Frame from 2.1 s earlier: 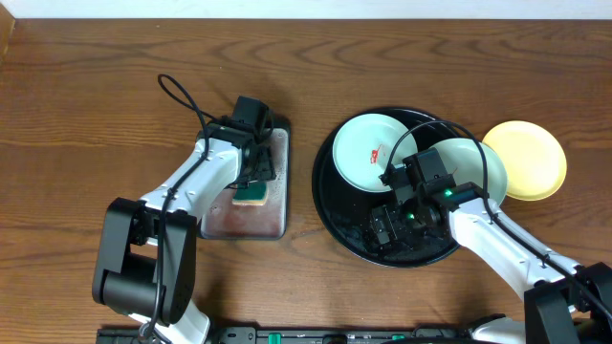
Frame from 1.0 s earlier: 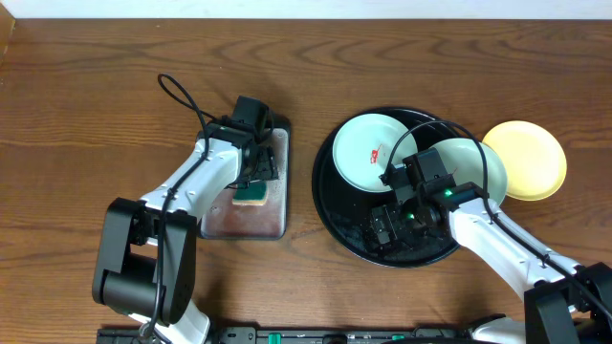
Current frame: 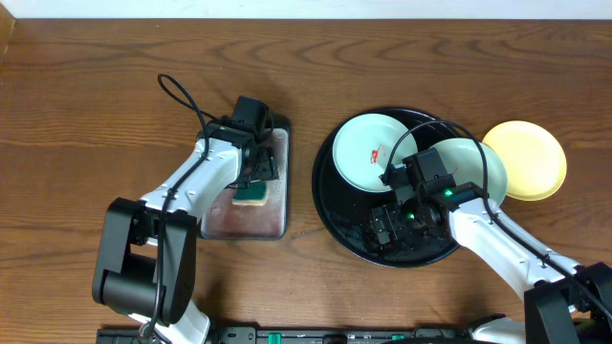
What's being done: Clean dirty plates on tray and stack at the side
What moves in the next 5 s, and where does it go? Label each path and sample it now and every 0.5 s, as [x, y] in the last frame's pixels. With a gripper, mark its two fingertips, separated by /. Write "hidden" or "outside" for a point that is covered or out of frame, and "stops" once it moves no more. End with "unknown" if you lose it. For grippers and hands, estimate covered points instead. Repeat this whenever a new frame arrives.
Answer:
mint green plate: [460, 180] [460, 180] [460, 180] [460, 180] [460, 180] [460, 180] [460, 180] [461, 176] [456, 178] [396, 192] [392, 197]
robot's left gripper: [230, 177]/[265, 172] [230, 177]/[265, 172] [230, 177]/[265, 172] [230, 178]/[265, 173] [221, 175]/[249, 171] [207, 166]/[238, 160] [207, 166]/[238, 160] [207, 166]/[238, 160] [207, 166]/[238, 160] [214, 172]/[243, 167] [230, 180]/[255, 175]
robot's right gripper: [370, 227]/[408, 214] [370, 227]/[408, 214] [370, 227]/[408, 214] [367, 215]/[404, 201] [383, 194]/[421, 184] [478, 171]/[519, 188] [496, 181]/[525, 195] [502, 189]/[506, 191] [497, 192]/[497, 192] [440, 194]/[440, 194] [427, 210]/[427, 210]

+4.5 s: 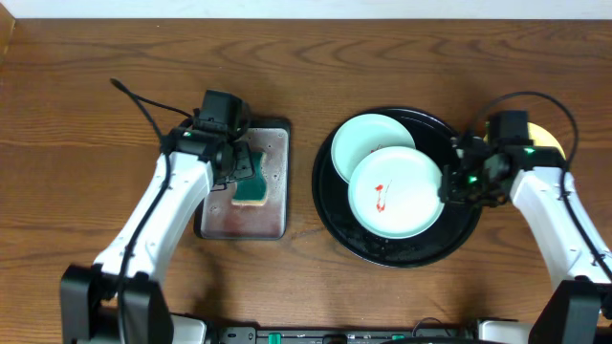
green and yellow sponge: [251, 178] [252, 178] [254, 179] [254, 175] [245, 153] [237, 139] [230, 153] [229, 155] [250, 174] [299, 178] [349, 191]
mint green plate: [396, 192] [392, 197] [388, 202] [384, 205] [384, 205] [384, 205] [384, 206] [384, 206] [387, 209] stops
robot's left gripper: [214, 172]/[243, 167] [230, 180]/[255, 175] [238, 181]/[260, 177] [253, 182]/[255, 182] [240, 155]/[243, 155] [237, 138]/[239, 138] [228, 157]/[229, 156] [227, 158]/[228, 157] [252, 174]/[254, 174] [278, 167]/[280, 167] [373, 196]/[376, 196]
robot's right gripper: [440, 194]/[440, 194] [427, 210]/[427, 210] [427, 208]/[427, 208] [427, 208]/[427, 208] [427, 208]/[427, 208] [427, 208]/[427, 208] [427, 207]/[427, 207] [427, 207]/[427, 207] [431, 218]/[431, 218] stops

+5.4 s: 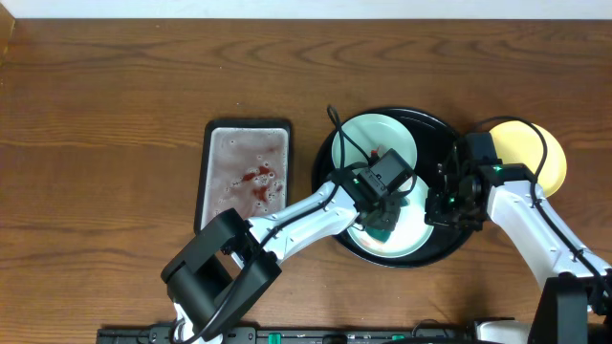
green and yellow sponge: [385, 216] [382, 202] [381, 202] [366, 196] [366, 195] [366, 192] [363, 187] [368, 188] [373, 189] [352, 187] [315, 170]
mint green plate: [389, 212] [387, 211] [387, 211] [375, 202] [370, 200] [370, 195] stops
mint green plate: [374, 153] [378, 151] [379, 151] [385, 150] stops
robot's left gripper: [382, 217]/[384, 217] [368, 192]/[370, 193] [383, 204]/[385, 205] [356, 196]/[359, 197] [367, 197]/[369, 198] [358, 183]/[360, 184] [357, 185]/[361, 186] [346, 190]/[348, 190] [368, 187]/[370, 187] [356, 189]/[358, 189] [332, 177]/[334, 177]
robot's right gripper: [433, 220]/[433, 220] [431, 221]/[431, 221] [432, 221]/[432, 221] [432, 221]/[432, 221] [413, 203]/[429, 207] [408, 193]/[417, 194] [410, 197]/[410, 197] stops

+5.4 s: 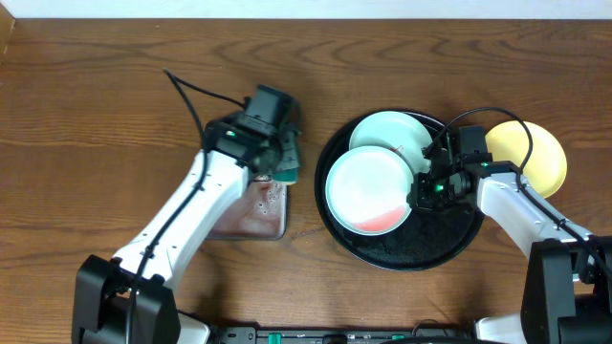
green and yellow sponge: [285, 157] [259, 171] [252, 178] stops
mint green plate: [370, 190] [395, 184] [414, 170] [404, 159] [426, 156] [493, 151] [521, 151] [523, 154] stops
robot's left gripper: [282, 156]/[284, 156] [249, 178]/[251, 177] stops
robot's right gripper: [409, 200]/[409, 200] [438, 190]/[438, 190] [464, 172]/[464, 172] [438, 150]/[438, 150] [453, 146]/[453, 146] [528, 172]/[528, 172] [551, 183]/[551, 183] [525, 192]/[528, 196] [486, 193]/[486, 193] [490, 195]/[490, 195] [499, 192]/[499, 192]

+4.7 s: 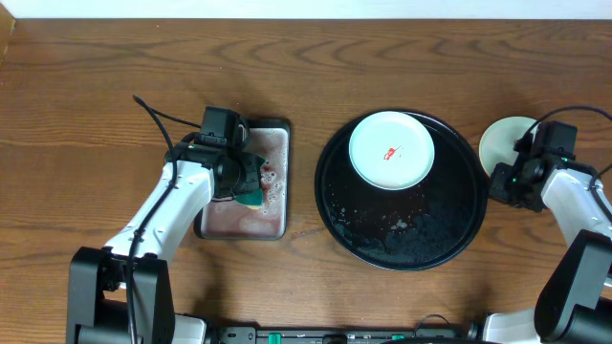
mint green plate: [391, 150] [391, 150] [391, 150] [389, 150] [378, 149] [370, 149] [370, 149] [370, 149] [370, 150] [370, 156] [370, 163]
round black tray: [401, 189] [401, 189] [400, 189] [398, 189] [385, 188] [377, 187] stops
robot's right gripper: [499, 191]/[499, 191] [493, 189]/[493, 189] [489, 188]/[489, 188] [487, 188]/[487, 188] [469, 188]/[469, 188] [469, 169]/[473, 170] [406, 139]/[426, 140] [404, 157]/[415, 159] [407, 158]/[415, 159] [409, 161]/[413, 162] [411, 173]/[411, 173]

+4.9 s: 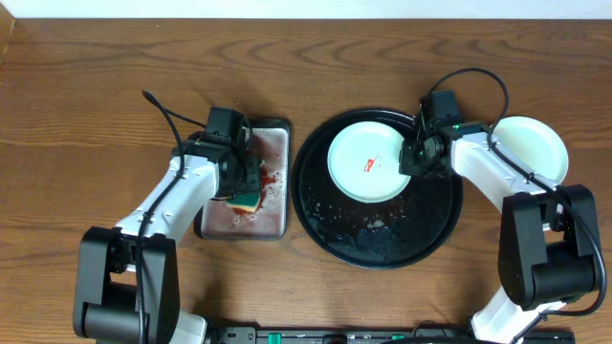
green and yellow sponge: [247, 185] [245, 178] [243, 170] [240, 162] [237, 153] [233, 143] [232, 140] [246, 163] [277, 154] [331, 169] [368, 181]
mint green plate: [370, 161] [368, 171] [367, 180] [365, 187] stops
robot's left gripper: [237, 184]/[257, 182] [242, 190]/[253, 189] [243, 182]/[246, 182] [243, 167]/[245, 166] [250, 151]/[252, 150] [234, 143]/[236, 142] [235, 143]/[236, 142] [247, 168]/[249, 167] [281, 154]/[284, 154] [357, 173]/[359, 173] [375, 194]/[377, 194]
robot's right gripper: [411, 168]/[411, 168] [412, 181]/[412, 181] [410, 180]/[410, 180] [404, 179]/[405, 179] stops

